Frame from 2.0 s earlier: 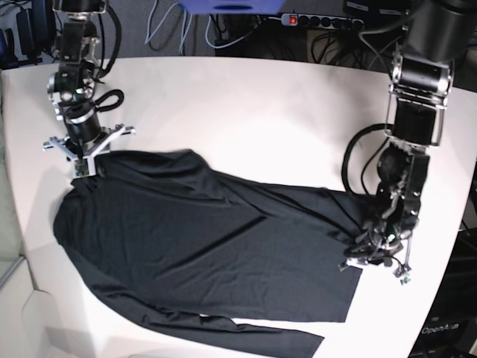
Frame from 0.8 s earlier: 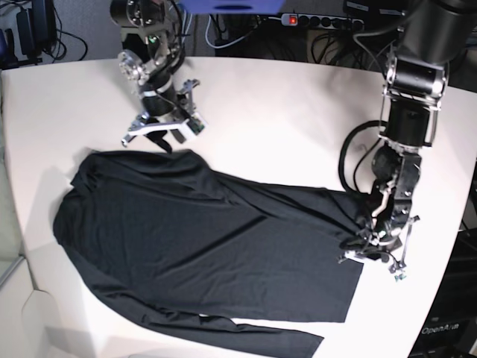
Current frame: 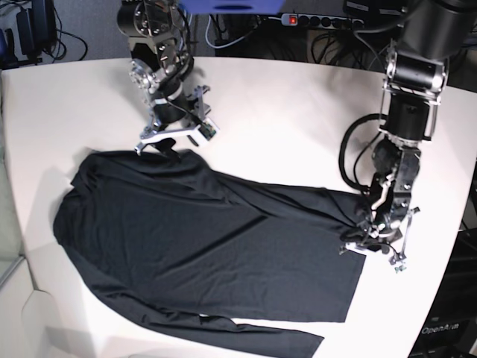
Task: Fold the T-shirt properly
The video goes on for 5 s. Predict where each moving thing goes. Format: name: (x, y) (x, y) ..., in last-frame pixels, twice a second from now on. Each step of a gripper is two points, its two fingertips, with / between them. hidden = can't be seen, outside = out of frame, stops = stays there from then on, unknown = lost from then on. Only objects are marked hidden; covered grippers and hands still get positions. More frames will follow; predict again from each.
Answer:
robot's left gripper: (377, 245)/(376, 246) (377, 245)/(376, 246) (377, 245)/(376, 245) (377, 240)/(376, 241) (377, 240)/(376, 241) (384, 246)/(383, 246) (385, 253)/(384, 254) (386, 257)/(385, 257) (389, 255)/(381, 259) (388, 257)/(375, 263) (380, 224)/(367, 229)
robot's right gripper: (199, 141)/(182, 158) (203, 151)/(187, 167) (195, 159)/(194, 160) (184, 183)/(183, 184) (182, 232)/(181, 233) (182, 232)/(181, 233) (175, 245)/(174, 246) (175, 247)/(174, 248) (179, 243)/(170, 252) (174, 257)/(162, 269) (148, 252)/(142, 257)

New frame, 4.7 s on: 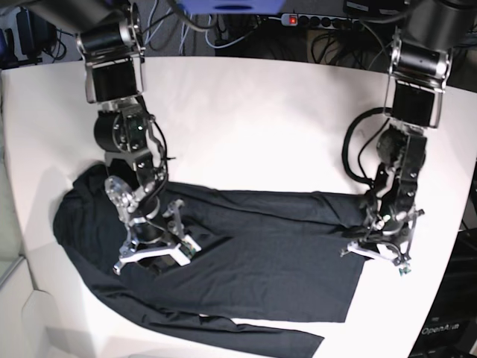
robot's left gripper: (384, 251)/(371, 257) (374, 225)/(368, 227) (374, 213)/(374, 213) (372, 211)/(372, 211) (372, 211)/(372, 211) (372, 211)/(372, 211) (373, 212)/(373, 212) (374, 213)/(374, 213) stops
robot's right gripper: (171, 260)/(160, 273) (125, 253)/(124, 254) (99, 220)/(98, 221) (112, 194)/(102, 202) (121, 181)/(103, 197) (119, 178)/(99, 195) (111, 189)/(106, 194) (105, 218)/(103, 219) (88, 234)/(87, 235) (101, 233)/(96, 238) (86, 256)/(76, 264)

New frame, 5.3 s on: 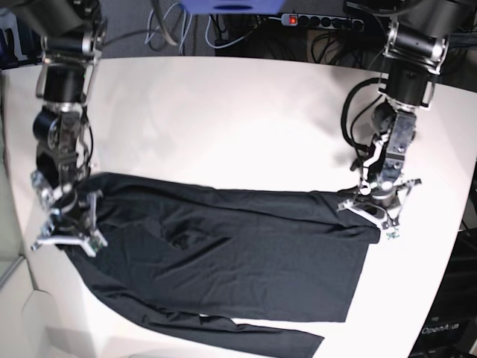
dark long-sleeved T-shirt: (211, 257) (211, 257) (211, 257) (210, 257) (210, 249) (211, 229) (211, 206) (212, 188) (212, 183) stops
robot's left gripper: (378, 213)/(378, 213) (377, 214)/(376, 214) (380, 233)/(380, 233) (373, 210)/(373, 210) (371, 204)/(371, 204) (382, 174)/(382, 174) (394, 139)/(394, 139) (397, 125)/(397, 125) (397, 123)/(397, 123) (392, 124)/(392, 124) (410, 136)/(410, 136)
robot's right gripper: (85, 245)/(75, 253) (107, 218)/(106, 219) (112, 210)/(111, 211) (113, 202)/(112, 203) (113, 190)/(112, 190) (110, 163)/(109, 164) (106, 139)/(105, 139) (108, 116)/(106, 116) (105, 112)/(104, 113) (96, 130)/(95, 130) (88, 155)/(87, 156)

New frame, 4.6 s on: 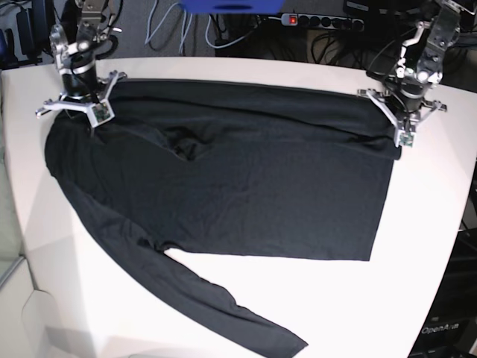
robot's left gripper: (392, 125)/(392, 125) (410, 138)/(410, 138) (420, 178)/(420, 178) (406, 191)/(406, 191) (391, 206)/(391, 206) (369, 235)/(369, 235) (362, 239)/(362, 239) (363, 244)/(363, 244) (360, 252)/(360, 252) (362, 248)/(362, 248) (362, 241)/(362, 241)
robot's right gripper: (95, 133)/(94, 134) (87, 162)/(86, 163) (58, 209)/(57, 209) (65, 209)/(64, 209) (106, 245)/(105, 245) (91, 258)/(90, 259) (107, 259)/(106, 259) (126, 264)/(120, 267) (120, 271)/(107, 277) (114, 273)/(101, 276) (118, 260)/(94, 264)

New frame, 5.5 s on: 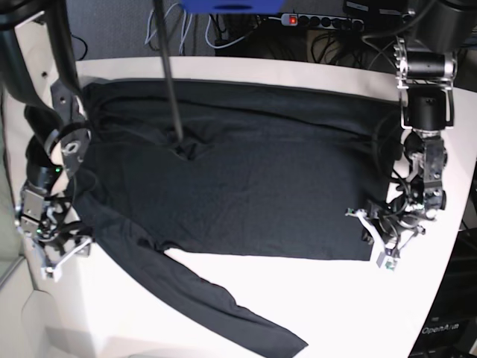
robot's left gripper: (365, 237)/(365, 237) (367, 237)/(367, 237) (368, 239)/(368, 238) (376, 240)/(376, 240) (377, 237)/(377, 237) (383, 245)/(383, 245) (395, 252)/(376, 255) (389, 254)/(371, 260) (381, 252)/(363, 257) (390, 240)/(372, 246) (378, 241)/(359, 245)
robot's right gripper: (90, 254)/(67, 249) (108, 239)/(85, 235) (95, 234)/(93, 234) (102, 231)/(101, 231) (97, 241)/(96, 241) (97, 239)/(96, 239) (98, 239)/(96, 239) (99, 231)/(98, 231) stops

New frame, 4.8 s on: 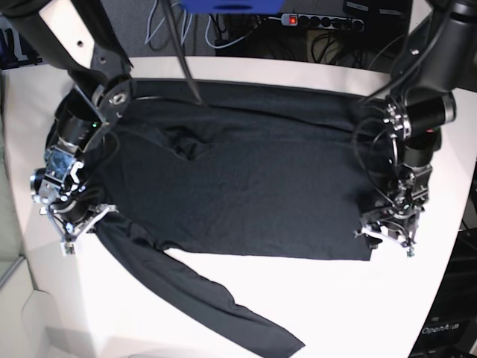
dark long-sleeved T-shirt: (212, 182) (212, 182) (212, 182) (212, 182) (213, 181) (213, 176) (214, 167) (215, 163) stops
robot's left gripper: (386, 239)/(368, 245) (374, 242)/(355, 246) (371, 239)/(361, 242) (369, 240)/(368, 240) (358, 243)/(357, 243) (377, 244)/(376, 244) (394, 231)/(393, 231) (399, 211)/(398, 212) (395, 203)/(394, 204) stops
robot's right gripper: (99, 231)/(98, 231) (99, 231)/(97, 231) (99, 231)/(97, 231) (99, 231)/(97, 231) (82, 250)/(81, 250) (76, 232)/(75, 232) (60, 210)/(58, 210) (55, 179)/(54, 179) (83, 169)/(81, 170) (97, 176)/(81, 179) (103, 196)/(85, 197)

